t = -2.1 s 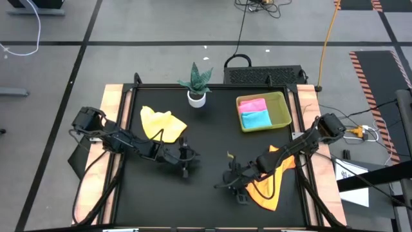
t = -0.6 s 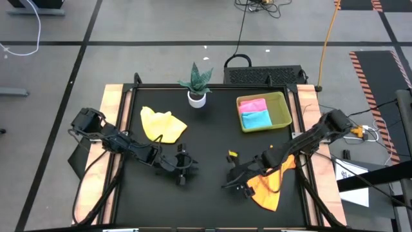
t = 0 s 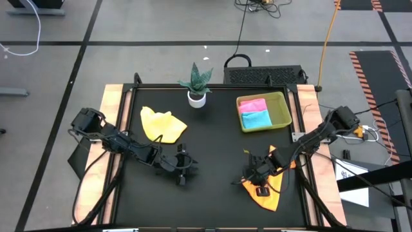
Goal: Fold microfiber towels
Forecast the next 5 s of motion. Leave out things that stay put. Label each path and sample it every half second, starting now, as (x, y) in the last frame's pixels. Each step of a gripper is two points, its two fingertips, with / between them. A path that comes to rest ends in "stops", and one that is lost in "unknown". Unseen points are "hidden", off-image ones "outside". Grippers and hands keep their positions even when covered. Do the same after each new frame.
orange microfiber towel: (267, 179) (267, 179) (267, 179) (267, 179) (267, 179) (267, 179) (267, 179) (266, 179) (264, 179) (245, 178) (228, 161)
left gripper: (198, 162)/(198, 169) (198, 162)/(198, 169) (198, 162)/(198, 169) (198, 165)/(198, 172) (197, 171)/(196, 178) (196, 171)/(196, 177) (198, 169)/(197, 175) (198, 169)/(198, 176) (198, 169)/(198, 175) (199, 169)/(198, 175) (193, 162)/(193, 170)
right gripper: (245, 179)/(248, 185) (244, 180)/(247, 187) (242, 179)/(244, 187) (236, 174)/(238, 181) (230, 171)/(233, 176) (238, 174)/(241, 179) (244, 179)/(247, 186) (242, 182)/(244, 188) (238, 183)/(239, 186) (226, 170)/(227, 172) (234, 147)/(233, 150)

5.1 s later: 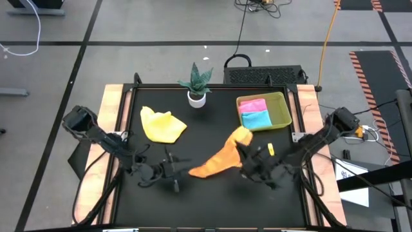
orange microfiber towel: (225, 157) (224, 161) (223, 165) (222, 168) (222, 168) (221, 168) (218, 171) (216, 174) (216, 179) (212, 186) (208, 194)
left gripper: (191, 160)/(192, 169) (201, 168)/(200, 177) (211, 177)/(209, 185) (217, 181)/(215, 191) (218, 177)/(216, 188) (215, 174)/(214, 182) (206, 180)/(205, 185) (198, 185)/(198, 187) (196, 185)/(197, 190) (190, 187)/(191, 191) (184, 189)/(184, 192)
right gripper: (237, 142)/(235, 146) (231, 157)/(230, 161) (225, 172)/(224, 175) (220, 180)/(221, 184) (219, 178)/(222, 182) (221, 175)/(223, 180) (228, 171)/(227, 177) (233, 169)/(231, 178) (232, 181)/(229, 192) (235, 191)/(233, 199) (239, 200)/(238, 205)

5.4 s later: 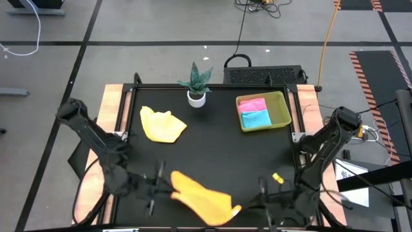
orange microfiber towel: (205, 200) (209, 187) (213, 175) (217, 171) (218, 166) (219, 160) (220, 165) stops
left gripper: (179, 191)/(178, 193) (180, 188)/(179, 190) (180, 185)/(180, 187) (182, 187)/(180, 189) (188, 168)/(187, 170) (194, 147)/(193, 149) (193, 163)/(192, 165) (197, 147)/(197, 149) (201, 155)/(200, 157) (199, 156)/(198, 158) (200, 160)/(199, 161)
right gripper: (242, 208)/(243, 209) (242, 205)/(243, 207) (242, 202)/(243, 204) (242, 204)/(243, 206) (241, 184)/(242, 186) (244, 171)/(245, 172) (248, 188)/(249, 190) (245, 170)/(246, 172) (243, 170)/(244, 172) (244, 178)/(245, 179) (246, 182)/(247, 184)

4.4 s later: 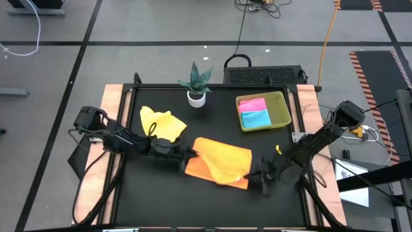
left gripper: (198, 155)/(198, 157) (200, 160)/(200, 162) (198, 159)/(197, 160) (195, 155)/(194, 157) (198, 151)/(198, 152) (195, 146)/(195, 148) (195, 147)/(195, 149) (198, 148)/(198, 152) (199, 145)/(201, 148) (200, 142)/(202, 145) (200, 140)/(202, 143)
right gripper: (243, 176)/(244, 177) (247, 184)/(247, 186) (245, 174)/(245, 175) (244, 180)/(245, 182) (247, 167)/(248, 169) (248, 153)/(248, 155) (248, 154)/(248, 156) (250, 148)/(250, 152) (249, 146)/(250, 150) (247, 146)/(247, 150) (243, 147)/(244, 150)

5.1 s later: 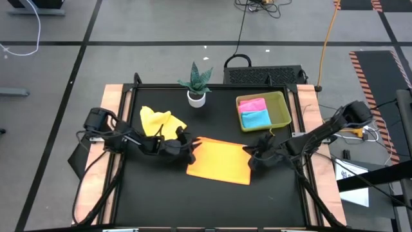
orange microfiber towel: (220, 160) (220, 160) (220, 160) (220, 161) (220, 161) (221, 162) (223, 163) (223, 165) (217, 169) (216, 168) (214, 166)
left gripper: (200, 139)/(202, 143) (200, 138)/(200, 141) (201, 146)/(201, 148) (199, 155)/(199, 157) (198, 157)/(198, 158) (197, 158)/(197, 159) (198, 159)/(198, 161) (197, 151)/(197, 153) (196, 144)/(196, 146) (202, 150)/(201, 152) (201, 149)/(200, 151)
right gripper: (243, 147)/(243, 150) (247, 147)/(247, 150) (244, 156)/(244, 158) (237, 164)/(237, 166) (234, 160)/(235, 161) (232, 158)/(233, 160) (235, 167)/(236, 169) (241, 172)/(242, 174) (228, 189)/(228, 191) (226, 181)/(226, 183) (223, 190)/(224, 192)

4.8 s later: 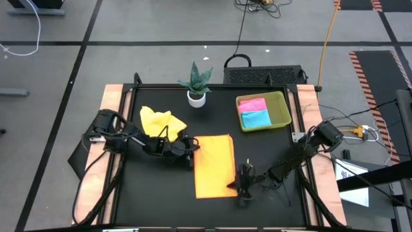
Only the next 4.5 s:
orange microfiber towel: (214, 166) (214, 166) (214, 166) (215, 168) (216, 177) (216, 174) (216, 168) (216, 166) stops
left gripper: (200, 146)/(200, 148) (202, 153)/(201, 155) (202, 154)/(201, 156) (202, 155)/(201, 156) (202, 157)/(201, 158) (200, 158)/(199, 159) (196, 157)/(195, 159) (196, 156)/(196, 157) (197, 154)/(197, 156) (199, 157)/(199, 158)
right gripper: (227, 186)/(227, 187) (218, 196)/(220, 199) (212, 192)/(215, 199) (213, 195)/(214, 198) (214, 200)/(215, 201) (212, 178)/(213, 180) (210, 157)/(211, 159) (210, 154)/(211, 156) (212, 153)/(214, 155) (216, 157)/(217, 162)

